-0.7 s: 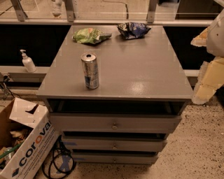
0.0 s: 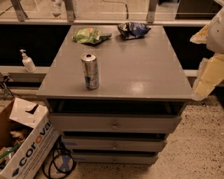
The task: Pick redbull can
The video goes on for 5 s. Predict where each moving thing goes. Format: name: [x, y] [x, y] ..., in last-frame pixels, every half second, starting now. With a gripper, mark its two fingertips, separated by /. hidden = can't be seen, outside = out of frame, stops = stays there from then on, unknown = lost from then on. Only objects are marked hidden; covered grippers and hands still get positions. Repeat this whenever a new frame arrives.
silver and blue Red Bull can: [91, 71] [91, 71] [91, 71] [91, 71] [91, 71] [91, 71] [91, 71] [91, 71] [91, 71] [89, 71] [84, 73]
robot gripper: [191, 40]/[195, 98] [175, 40]/[176, 90] [160, 45]/[157, 88] [145, 51]/[140, 91] [133, 55]/[127, 93] [131, 56]/[125, 93] [124, 57]/[117, 95] [112, 58]/[104, 96] [98, 57]/[90, 95] [86, 59]/[77, 92] [76, 66]/[70, 83]

